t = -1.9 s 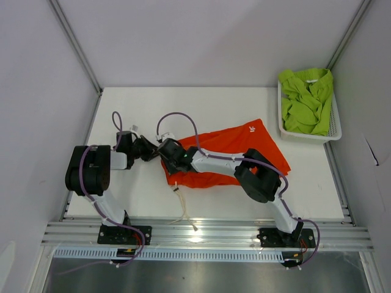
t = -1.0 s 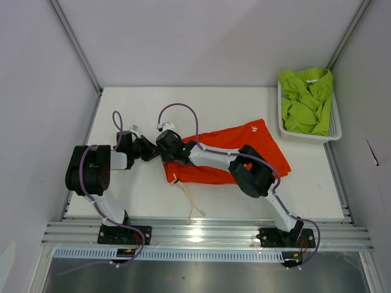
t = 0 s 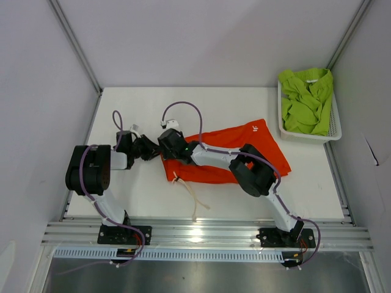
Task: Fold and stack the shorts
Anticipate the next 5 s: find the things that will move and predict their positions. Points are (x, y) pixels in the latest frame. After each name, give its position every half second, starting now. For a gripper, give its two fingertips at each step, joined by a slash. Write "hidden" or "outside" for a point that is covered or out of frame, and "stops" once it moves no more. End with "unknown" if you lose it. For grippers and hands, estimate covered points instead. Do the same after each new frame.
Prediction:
robot's left gripper: (163, 151)/(165, 149) (164, 148)/(166, 146) (162, 149)/(168, 142) (163, 151)/(168, 144) (162, 153)/(167, 146) (159, 152)/(166, 145) (161, 153)/(169, 147) (163, 150)/(172, 144) (167, 147)/(176, 142) (168, 152)/(176, 148) (173, 150)/(174, 149)
robot's right gripper: (165, 153)/(176, 150) (165, 146)/(174, 143) (172, 155)/(172, 155) (170, 160)/(170, 160) (170, 156)/(170, 156) (176, 152)/(176, 152) (181, 159)/(181, 159) stops

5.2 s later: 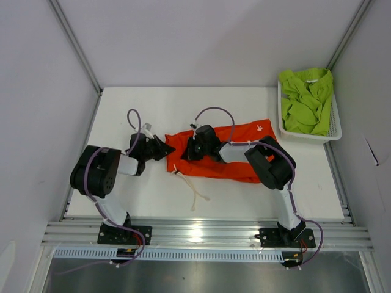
orange shorts: (229, 153) (221, 150) (216, 148) (210, 143) (201, 146) (198, 148) (199, 148) (200, 148) (200, 149) (195, 154) (193, 158)
robot's left gripper: (174, 149)/(174, 149) (173, 134)/(173, 134) (168, 129)/(168, 129) (166, 115)/(167, 115) (171, 110)/(172, 110) (183, 117)/(184, 117) (179, 112)/(180, 112) (178, 111)/(178, 111) (179, 112)/(180, 112) (181, 116)/(182, 116) (183, 125)/(184, 125)
robot's right gripper: (182, 159)/(182, 159) (193, 159)/(193, 159) (198, 167)/(198, 167) (200, 166)/(200, 166) (177, 166)/(177, 166) (164, 160)/(164, 160) (173, 155)/(177, 159) (202, 140)/(209, 145) (227, 156)/(234, 158) (216, 165)/(223, 166) (211, 169)/(222, 171)

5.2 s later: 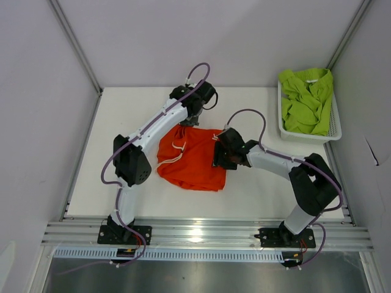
orange shorts: (192, 159) (196, 159) (197, 158) (195, 160) (197, 164) (201, 166) (205, 166) (207, 166) (208, 166) (200, 164) (185, 161)
robot's left gripper: (183, 125)/(184, 125) (189, 128)/(190, 128) (190, 131)/(191, 131) (194, 132)/(194, 132) (197, 133)/(197, 133) (200, 138)/(201, 138) (197, 131)/(198, 131) (197, 132)/(198, 132) (193, 129)/(194, 129) (183, 124)/(184, 124) (167, 126)/(168, 126)
robot's right gripper: (213, 165)/(223, 167) (221, 160)/(223, 160) (219, 161)/(219, 161) (213, 163)/(213, 163) (216, 169)/(216, 169) (219, 163)/(227, 165) (223, 161)/(224, 162) (209, 166)/(209, 166) (190, 171)/(190, 171) (175, 176)/(175, 176) (153, 174)/(153, 174)

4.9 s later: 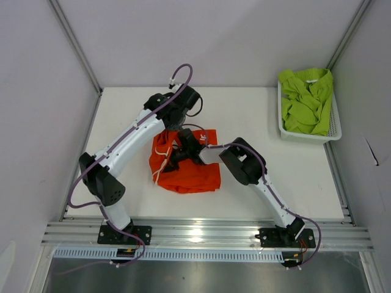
orange shorts: (185, 161) (184, 161) (185, 161) (185, 161) (187, 161) (189, 162) (192, 162) (198, 160) stops
robot's left gripper: (167, 126)/(168, 126) (162, 123)/(163, 123) (161, 123)/(162, 123) (164, 124)/(165, 124) (176, 128)/(177, 128) (193, 133)/(194, 133) (192, 143)/(212, 143) (182, 138)/(202, 137) (188, 151)/(205, 152) (200, 158)/(215, 161) (204, 159)/(218, 162)
robot's right gripper: (155, 174)/(155, 174) (160, 168)/(162, 170) (180, 157)/(183, 160) (206, 156)/(207, 156) (208, 162)/(208, 162) (209, 162)/(209, 162) (216, 158)/(216, 158) (226, 149)/(237, 154) (216, 145)/(234, 150) (208, 146)/(227, 148) (216, 148)/(227, 148)

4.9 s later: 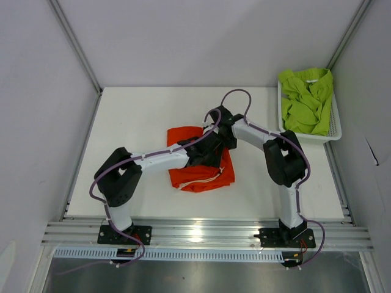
orange shorts: (200, 159) (200, 158) (194, 159) (192, 160) (191, 160) (191, 160) (191, 160) (191, 160) (190, 159) (183, 161) (165, 178)
robot's left gripper: (203, 159)/(218, 163) (205, 157)/(219, 160) (210, 155)/(224, 159) (218, 159)/(231, 163) (221, 161)/(234, 165) (208, 143)/(225, 149) (163, 147)/(181, 147) (150, 152)/(169, 150) (140, 155)/(160, 152) stops
robot's right gripper: (215, 148)/(227, 149) (217, 146)/(224, 146) (209, 146)/(216, 146) (210, 149)/(216, 149) (210, 150)/(215, 150) (207, 143)/(222, 144) (208, 145)/(225, 157) (196, 171)/(207, 188) (186, 172)/(193, 188) (189, 178)/(189, 178) (180, 198)/(180, 198)

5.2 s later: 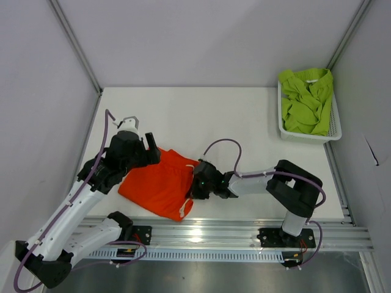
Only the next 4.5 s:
orange shorts: (160, 183) (148, 169) (142, 172) (141, 172) (131, 174) (127, 181) stops
robot's left gripper: (139, 155)/(159, 152) (130, 152)/(151, 148) (122, 150)/(143, 144) (122, 150)/(143, 144) (121, 149)/(142, 144) (120, 149)/(141, 144) (121, 149)/(142, 144) (122, 147)/(143, 142) (144, 152)/(162, 147) (158, 156)/(174, 152)
robot's right gripper: (187, 196)/(187, 196) (169, 179)/(169, 179) (165, 192)/(165, 192) (171, 178)/(171, 178) (151, 178)/(151, 178) (155, 194)/(155, 194) (148, 188)/(148, 188) (172, 168)/(183, 163) (237, 101)/(258, 103) (279, 85)/(296, 95)

